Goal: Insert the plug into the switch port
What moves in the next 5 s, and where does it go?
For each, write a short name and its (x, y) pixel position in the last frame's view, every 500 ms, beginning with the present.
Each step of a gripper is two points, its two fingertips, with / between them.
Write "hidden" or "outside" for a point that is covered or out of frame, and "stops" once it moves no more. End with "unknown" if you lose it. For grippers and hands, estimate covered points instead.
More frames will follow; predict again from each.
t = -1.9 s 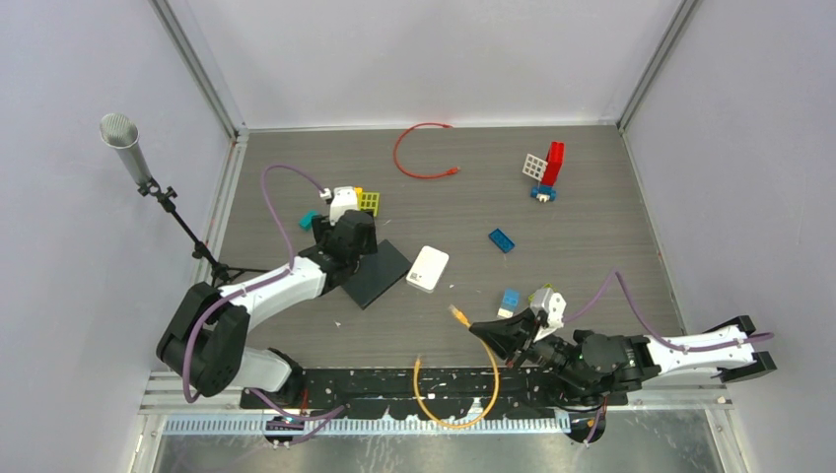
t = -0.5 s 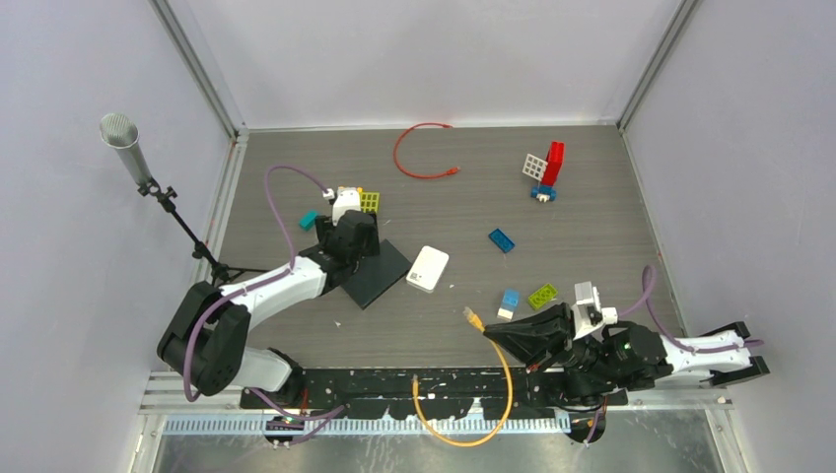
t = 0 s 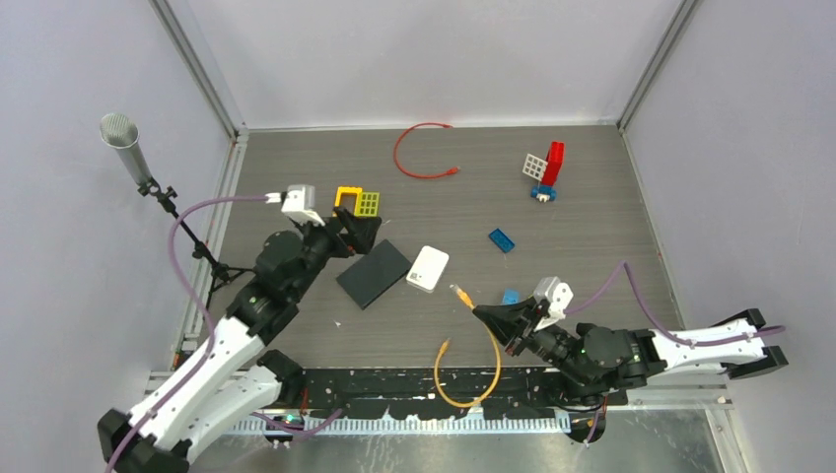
orange network cable: (489, 392) (469, 379) (462, 382) (460, 380) (454, 372) (448, 364) (446, 366) (474, 340) (471, 326) (467, 347) (466, 354)
robot's left gripper: (347, 217)/(378, 216) (409, 261)/(429, 262) (438, 279)/(454, 285) (451, 285)/(452, 286) (433, 290)/(434, 291) (423, 277)/(423, 278) (411, 279)/(412, 281) (379, 281)/(391, 296) (344, 284)/(364, 291) (322, 284)/(342, 289) (324, 283)/(347, 288)
robot's right gripper: (473, 309)/(473, 309) (460, 299)/(460, 299) (453, 297)/(453, 297) (454, 299)/(454, 299) (453, 317)/(469, 299) (436, 338)/(447, 320) (446, 330)/(446, 330) (471, 308)/(471, 308) (450, 293)/(450, 293) (428, 360)/(432, 340) (424, 352)/(446, 326)

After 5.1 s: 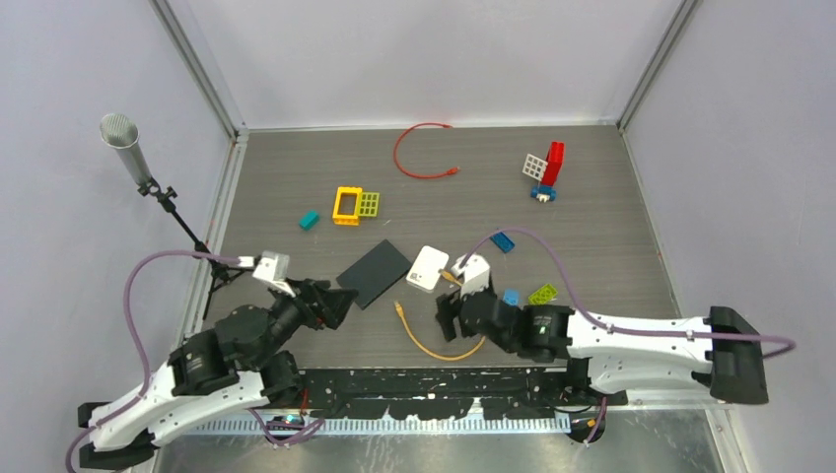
orange network cable: (466, 354) (466, 354) (466, 354) (439, 365) (445, 370) (457, 378) (461, 385) (454, 388) (447, 388) (445, 379) (449, 365)
robot's left gripper: (331, 281)/(357, 287) (356, 256)/(390, 264) (371, 239)/(400, 243) (372, 224)/(400, 228) (340, 231)/(369, 229) (331, 234)/(361, 230) (364, 233)/(387, 244) (413, 256)/(416, 280) (438, 281)/(438, 295) (442, 281)/(442, 283) (432, 256)/(433, 257)
robot's right gripper: (438, 318)/(464, 302) (457, 289)/(483, 283) (451, 287)/(470, 280) (447, 290)/(448, 290) (451, 288)/(452, 287) (459, 298)/(460, 296) (458, 298)/(459, 296) (448, 305)/(448, 303) (437, 298)/(437, 296) (434, 296)/(440, 281) (438, 297)/(451, 273)

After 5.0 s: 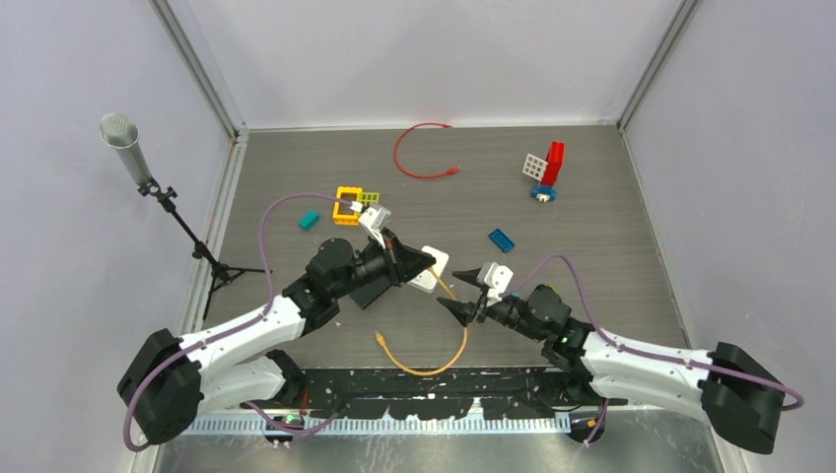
orange network cable: (449, 365) (452, 364) (454, 363) (455, 362) (458, 361) (471, 357) (472, 366) (470, 369) (468, 375) (467, 382) (466, 385)
robot's left gripper: (432, 256)/(433, 257) (434, 254)/(435, 255) (434, 255)/(435, 255) (432, 254)/(433, 255) (427, 253)/(435, 257) (402, 245)/(422, 249) (412, 262)/(430, 265) (415, 240)/(435, 243) (422, 253)/(439, 257) (434, 257)/(447, 262) (438, 259)/(450, 266)
robot's right gripper: (438, 298)/(452, 274) (431, 283)/(437, 272) (431, 274)/(434, 269) (429, 272)/(432, 267) (433, 269)/(433, 269) (458, 276)/(458, 276) (471, 294)/(471, 294) (469, 300)/(469, 300) (460, 304)/(460, 304) (465, 312)/(465, 312) (456, 311)/(456, 311)

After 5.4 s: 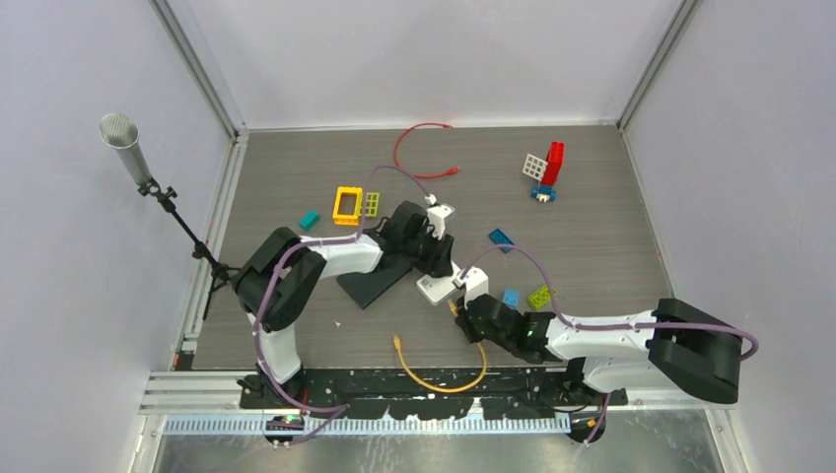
orange network cable: (465, 387) (467, 388) (465, 383) (458, 367) (457, 355) (457, 351) (455, 351) (455, 351) (455, 351) (456, 352) (461, 356)
robot's right gripper: (459, 320)/(459, 320) (458, 313)/(458, 313) (455, 299)/(455, 299) (449, 284)/(449, 284) (447, 269)/(447, 269) (443, 279)/(453, 272) (441, 275)/(449, 269) (444, 274)/(449, 270) stops

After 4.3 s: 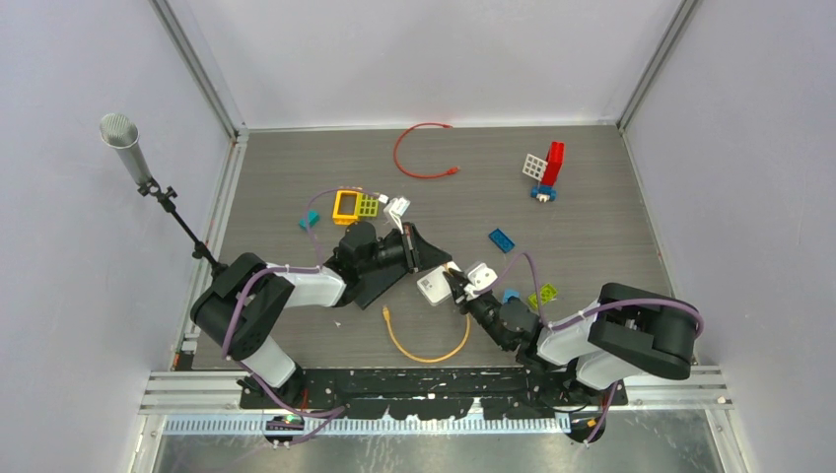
orange network cable: (455, 351) (458, 353) (466, 365) (467, 379) (462, 382) (457, 385) (452, 386) (451, 383) stops
robot's left gripper: (449, 254)/(450, 255) (443, 253)/(456, 257) (427, 248)/(444, 251) (427, 250)/(444, 251) (435, 258)/(450, 260) (435, 262)/(448, 265) (436, 263)/(447, 265) (437, 263)/(446, 264) (437, 263)/(446, 265) (437, 263)/(446, 265) (430, 263)/(443, 265)
robot's right gripper: (444, 271)/(447, 268) (445, 270)/(447, 269) (458, 285)/(460, 284) (463, 323)/(464, 322) (458, 327)/(460, 326) (459, 325)/(460, 324) (451, 322)/(452, 321) stops

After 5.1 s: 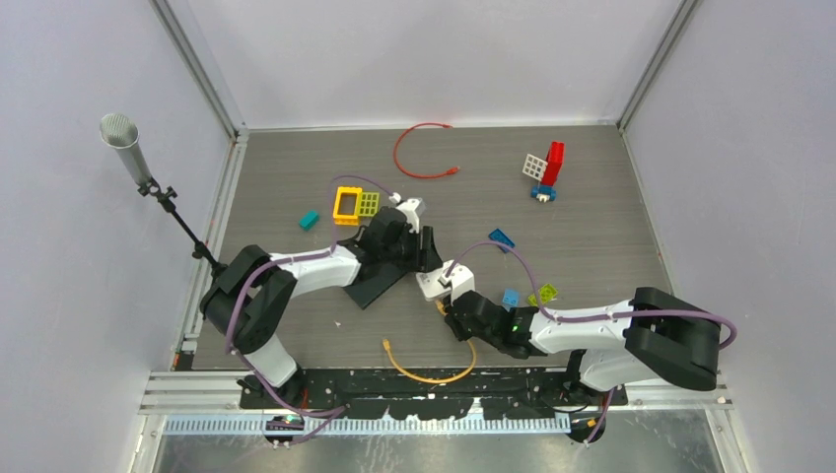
orange network cable: (449, 379) (449, 379) (450, 379) (451, 378) (450, 375) (448, 367) (447, 358) (461, 365) (464, 415) (465, 421) (467, 422)
white network switch: (439, 280) (439, 280) (439, 280) (441, 280) (442, 277) (442, 272) (443, 266) (450, 271) (440, 310) (422, 326) (415, 331)
robot's left gripper: (426, 259)/(441, 261) (421, 263)/(439, 266) (426, 269)/(436, 270) (428, 270)/(436, 271) (428, 270)/(436, 271) (431, 261)/(438, 263) (435, 252)/(441, 254) (440, 260)/(446, 261) (431, 298)/(437, 300) (405, 333)/(411, 335) (400, 339)/(406, 340)
robot's right gripper: (448, 319)/(450, 318) (447, 318)/(449, 317) (449, 318)/(450, 317) (453, 315)/(454, 315) (453, 315)/(455, 314) (450, 307)/(451, 306) (449, 299)/(450, 298) (461, 303)/(463, 302) (454, 345)/(455, 344) stops

